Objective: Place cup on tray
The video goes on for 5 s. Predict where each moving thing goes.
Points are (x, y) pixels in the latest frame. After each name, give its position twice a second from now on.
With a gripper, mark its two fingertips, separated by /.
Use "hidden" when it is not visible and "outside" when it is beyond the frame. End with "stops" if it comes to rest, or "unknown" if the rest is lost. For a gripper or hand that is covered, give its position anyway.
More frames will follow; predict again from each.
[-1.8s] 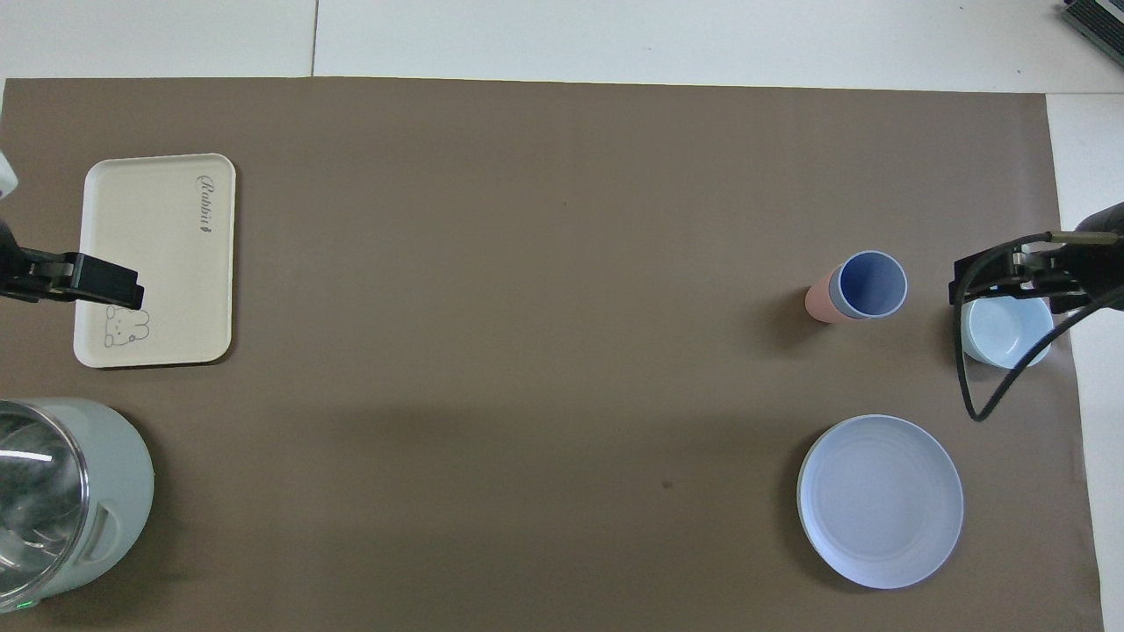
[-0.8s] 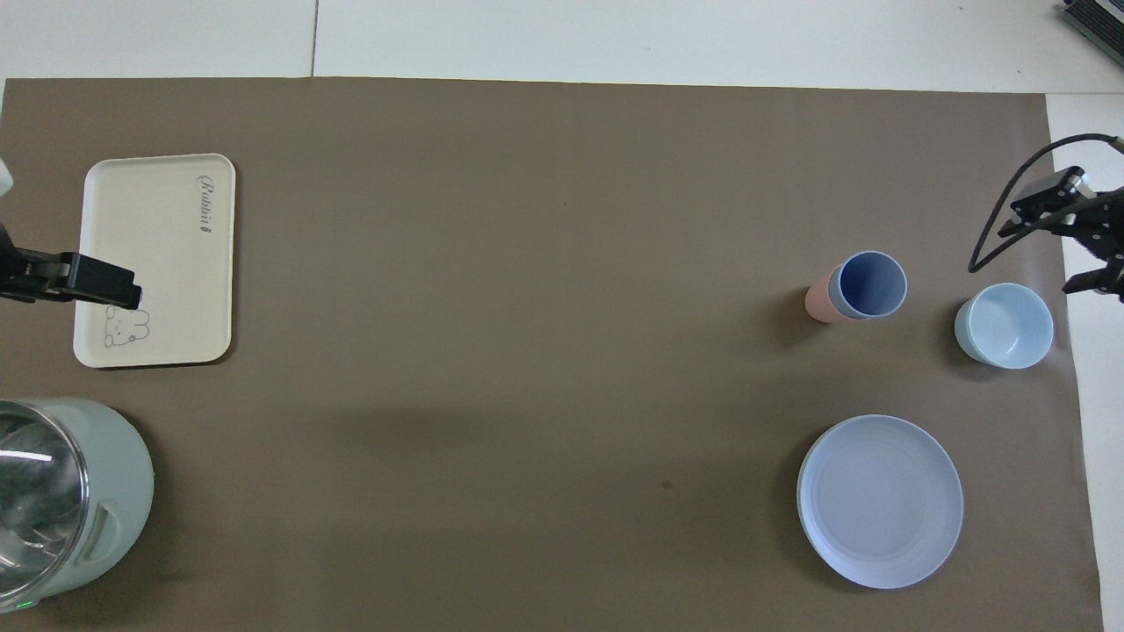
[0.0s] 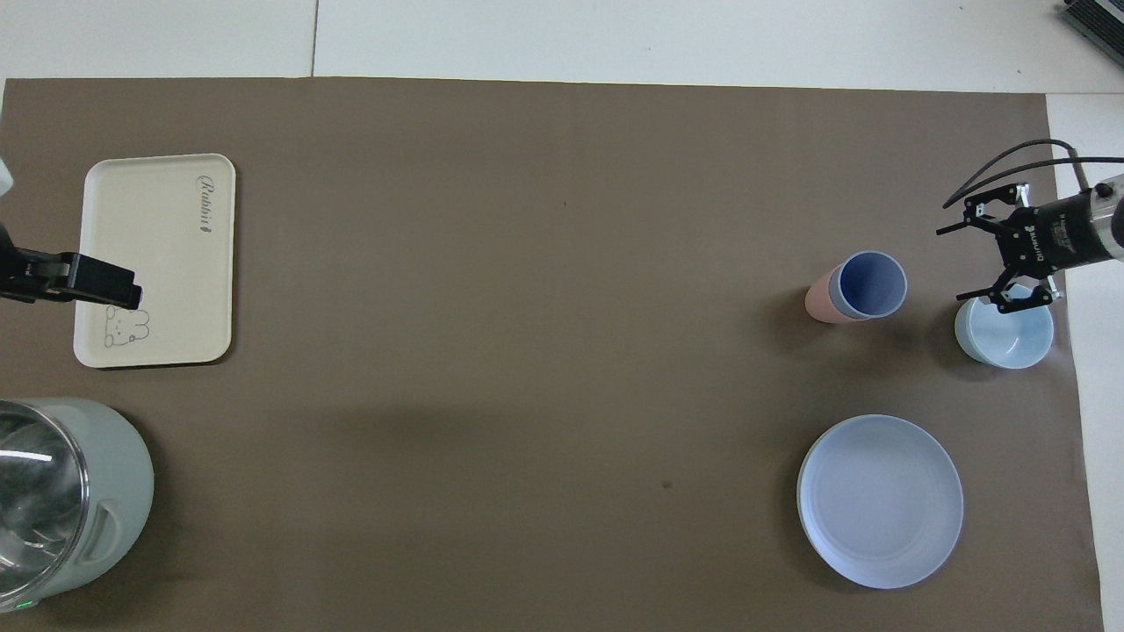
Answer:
blue cup: (859, 288) (858, 288) (850, 292) (842, 295) (806, 296) (738, 295) (674, 290) (632, 290) (622, 290) (621, 289) (612, 275)
pink cup: (840, 295) (839, 295) (832, 298) (824, 301) (790, 302) (728, 302) (668, 300) (632, 298) (623, 297) stops
robot's left gripper: (130, 297)/(33, 292) (130, 297)/(33, 292) (130, 297)/(33, 292) (130, 297)/(33, 292) (130, 297)/(33, 292) (130, 297)/(33, 292) (260, 308)/(170, 307) (486, 276)/(405, 308) (575, 259)/(511, 299) (603, 287)/(569, 306) (587, 287)/(582, 290)
robot's right gripper: (957, 293)/(938, 234) (897, 301)/(883, 246) (865, 322)/(852, 268) (840, 325)/(830, 273) (796, 333)/(785, 285) (730, 333)/(718, 280) (665, 341)/(658, 283) (637, 336)/(633, 277) (631, 339)/(625, 280) (632, 339)/(626, 280) (638, 332)/(634, 273)

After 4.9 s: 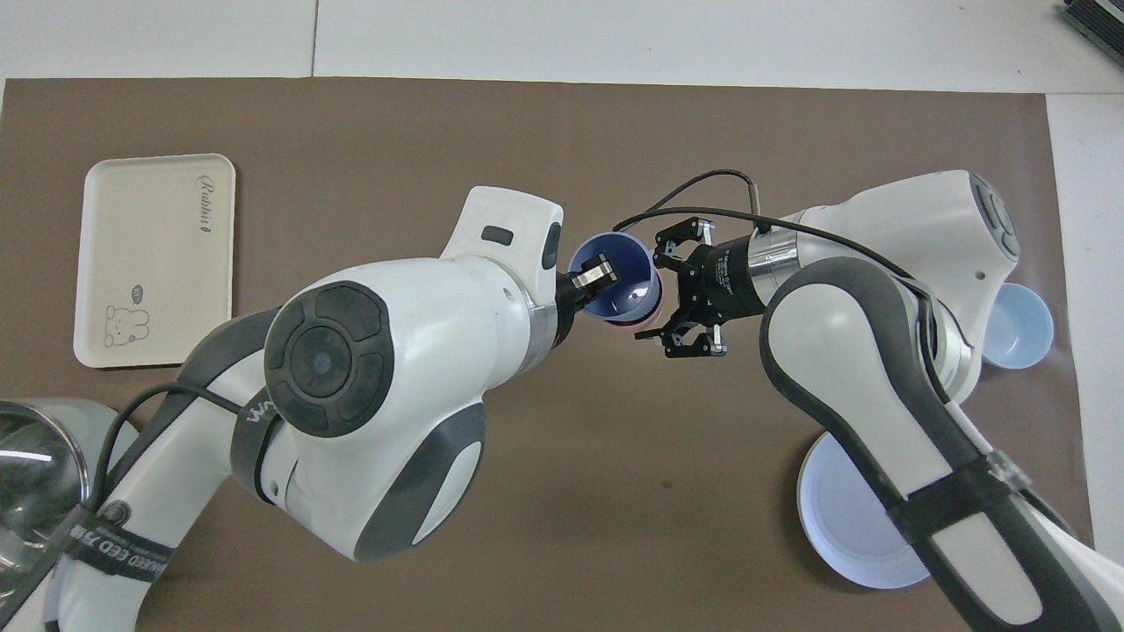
blue cup: (615, 279) (472, 237) (254, 225) (134, 239) stops
pink cup: (625, 291) (653, 280) (720, 263) (789, 259) (821, 268) (818, 276) stops
robot's left gripper: (588, 290)/(583, 293) (463, 244)/(459, 248) (176, 240)/(171, 242) (81, 242)/(77, 243) (107, 235)/(95, 236) (114, 233)/(43, 226) (181, 288)/(101, 269) (214, 311)/(126, 295) (152, 304)/(49, 287) (161, 315)/(62, 300) (147, 312)/(50, 302)
robot's right gripper: (638, 332)/(633, 273) (653, 324)/(650, 266) (727, 296)/(729, 240) (785, 293)/(787, 241) (816, 303)/(818, 254) (807, 304)/(809, 256) (804, 313)/(804, 263) (832, 313)/(833, 250) (919, 314)/(892, 256) (926, 341)/(863, 311) (946, 321)/(867, 304)

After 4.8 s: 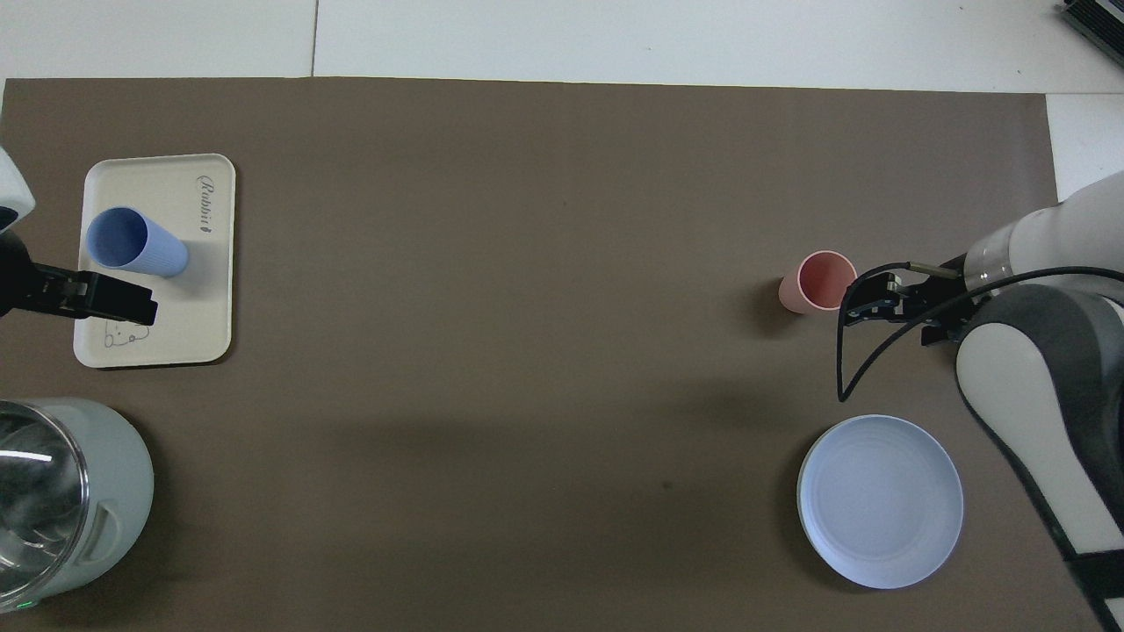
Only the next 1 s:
robot's right gripper: (920, 335)/(847, 316) (1015, 300)/(924, 283) (1032, 300)/(937, 284)

